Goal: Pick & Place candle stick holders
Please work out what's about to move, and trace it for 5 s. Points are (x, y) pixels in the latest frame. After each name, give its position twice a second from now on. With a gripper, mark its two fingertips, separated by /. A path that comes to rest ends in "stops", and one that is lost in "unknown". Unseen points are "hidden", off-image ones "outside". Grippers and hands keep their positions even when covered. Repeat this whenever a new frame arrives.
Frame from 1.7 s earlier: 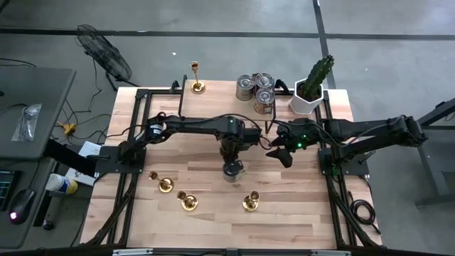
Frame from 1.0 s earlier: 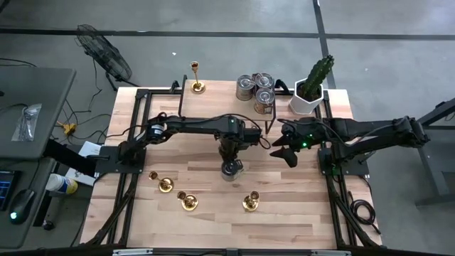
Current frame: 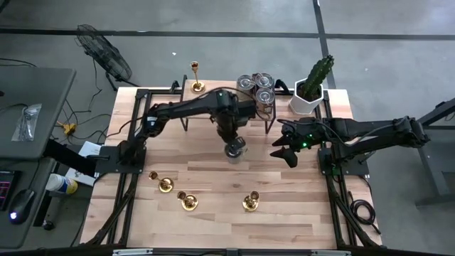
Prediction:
tin can with green label: (235, 152) (234, 139) (229, 134) (208, 142) (188, 147) (188, 146) (188, 145) (189, 144) (193, 146) (195, 148) (208, 143)
robot's left gripper: (228, 143)/(228, 143) (226, 129)/(226, 129) (230, 113)/(230, 113) (229, 105)/(229, 105) (219, 115)/(219, 115) (181, 137)/(181, 137) (176, 140)/(182, 149) (180, 137)/(186, 151) (186, 147)/(193, 159) (185, 150)/(192, 162) (200, 143)/(205, 157)
robot's right gripper: (270, 155)/(272, 146) (270, 154)/(272, 145) (270, 154)/(272, 145) (270, 154)/(271, 144) (257, 155)/(259, 146) (257, 158)/(259, 149) (257, 158)/(259, 149) (257, 158)/(259, 149) (258, 158)/(260, 150) (258, 158)/(261, 150) (256, 158)/(257, 148)

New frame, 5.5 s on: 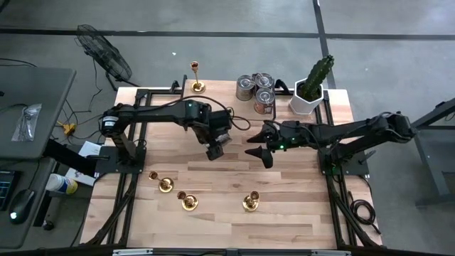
tin can with green label: (219, 139) (220, 129) (223, 119) (225, 113) (227, 110) (226, 110) (224, 112) (221, 115) (221, 115) (223, 114) (225, 114)
robot's left gripper: (211, 140)/(217, 154) (211, 132)/(219, 143) (213, 123)/(224, 134) (217, 117)/(229, 125) (221, 113)/(234, 119) (222, 117)/(235, 120) (223, 124)/(235, 125) (219, 127)/(232, 127) (219, 125)/(232, 123) (219, 124)/(233, 119) (225, 123)/(238, 115)

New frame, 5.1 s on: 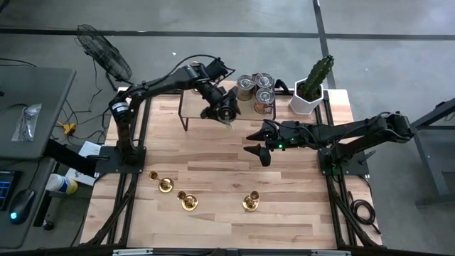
tin can with green label: (225, 114) (225, 113) (225, 111) (225, 110) (225, 107) (230, 104) stops
robot's left gripper: (227, 124)/(240, 115) (224, 122)/(237, 113) (222, 121)/(235, 110) (225, 121)/(237, 110) (224, 120)/(239, 108) (229, 115)/(242, 101) (230, 114)/(243, 100) (229, 112)/(242, 99) (227, 109)/(239, 96) (221, 110)/(233, 102) (214, 102)/(226, 102)

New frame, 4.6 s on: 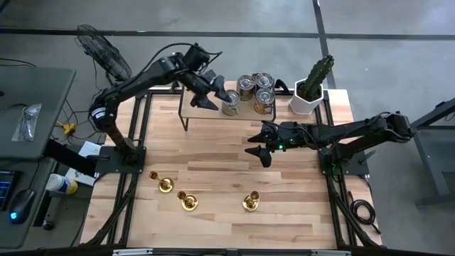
tin can with green label: (230, 103) (230, 103) (230, 103) (230, 103) (230, 103) (230, 103) (230, 103) (233, 103) (240, 102) (246, 103) (247, 103)
robot's left gripper: (219, 109)/(231, 102) (213, 102)/(226, 103) (203, 94)/(219, 99) (191, 85)/(209, 93) (187, 92)/(206, 96) (185, 89)/(205, 93) (189, 91)/(208, 95) (202, 95)/(220, 99) (212, 96)/(230, 101) (217, 95)/(235, 100) (217, 93)/(234, 98)
robot's right gripper: (244, 151)/(247, 141) (245, 151)/(247, 142) (245, 150)/(248, 141) (254, 147)/(256, 137) (266, 148)/(265, 137) (275, 150)/(272, 139) (277, 149)/(274, 138) stops

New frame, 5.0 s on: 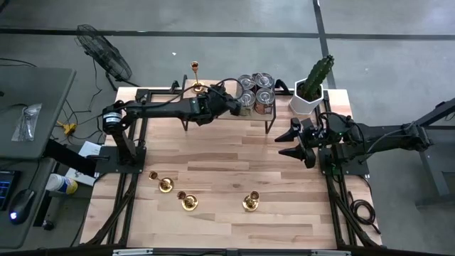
robot's left gripper: (217, 93)/(234, 98) (208, 92)/(226, 98) (200, 96)/(218, 104) (176, 105)/(195, 114) (167, 121)/(183, 134) (164, 144)/(174, 156) (162, 154)/(169, 167) (162, 154)/(161, 174) (155, 159)/(150, 178) (153, 167)/(146, 186) (145, 169)/(141, 189)

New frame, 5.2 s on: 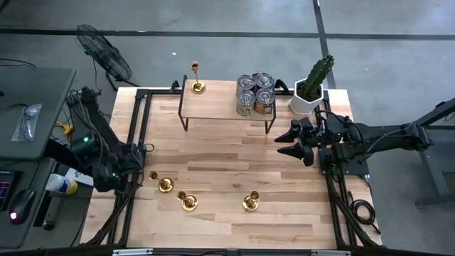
gold candlestick holder: (161, 182) (161, 182) (161, 182) (161, 182) (161, 182) (162, 183) (163, 184) (165, 182) (170, 173) (176, 157) (191, 131)
robot's left gripper: (145, 165)/(142, 186) (153, 167)/(152, 187) (160, 169)/(161, 186) (161, 172)/(161, 184) (162, 175)/(162, 183) (162, 179)/(162, 182) (163, 180)/(163, 180) (164, 178)/(164, 179) (167, 173)/(167, 173) (173, 154)/(174, 155) (189, 125)/(189, 125)

